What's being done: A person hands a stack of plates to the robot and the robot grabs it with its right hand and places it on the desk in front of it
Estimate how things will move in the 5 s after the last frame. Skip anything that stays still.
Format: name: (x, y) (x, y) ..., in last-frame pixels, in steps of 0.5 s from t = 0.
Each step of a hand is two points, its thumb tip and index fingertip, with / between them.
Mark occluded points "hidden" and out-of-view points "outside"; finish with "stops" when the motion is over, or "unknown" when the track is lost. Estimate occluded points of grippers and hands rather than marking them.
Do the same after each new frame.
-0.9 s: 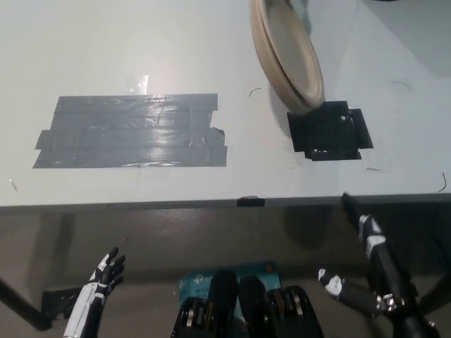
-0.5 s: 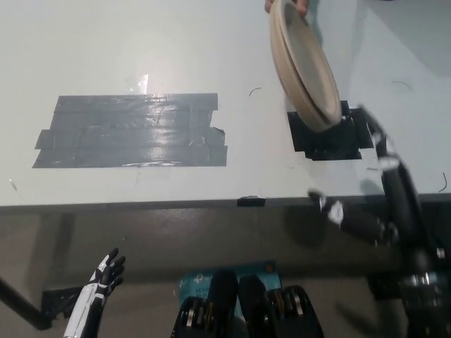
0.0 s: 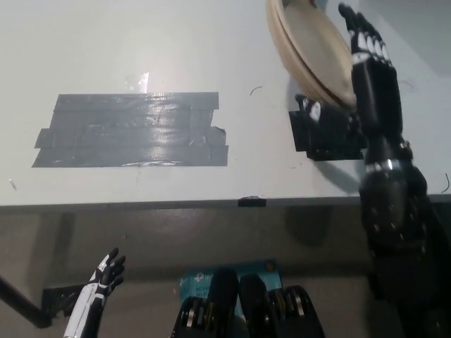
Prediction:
stack of beige plates: (313, 46) (307, 27) (311, 27) (314, 37) (307, 39) (311, 38) hidden (359, 64) (355, 93) (342, 111) (335, 124)
left robot hand: (108, 266)/(116, 249) (109, 265)/(118, 247) (111, 258)/(118, 239) (111, 257)/(119, 237) (111, 256)/(120, 236) (112, 255)/(121, 235) (113, 252)/(121, 233) (114, 248)/(122, 228) stops
right robot hand: (297, 97)/(341, 6) (272, 73)/(328, 0) (261, 88)/(303, 6) (255, 87)/(292, 6) (285, 81)/(302, 32) (326, 67)/(332, 47) (352, 19)/(362, 13) (353, 44)/(363, 31) (337, 108)/(340, 87) (319, 133)/(316, 104) (301, 158)/(297, 77)
human hand: (313, 4)/(281, 2) outside outside outside outside (288, 1)/(254, 18) outside outside outside outside outside

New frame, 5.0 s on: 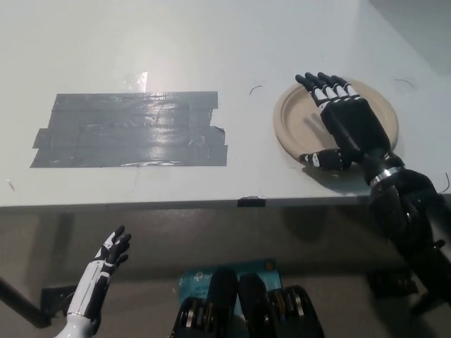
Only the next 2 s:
left robot hand: (115, 246)/(123, 227) (115, 249)/(123, 230) (116, 244)/(125, 226) (117, 239)/(126, 221) (118, 237)/(126, 218)
right robot hand: (301, 158)/(297, 77) (292, 168)/(295, 85) (306, 172)/(322, 67) (324, 213)/(350, 98) (340, 271)/(368, 162)

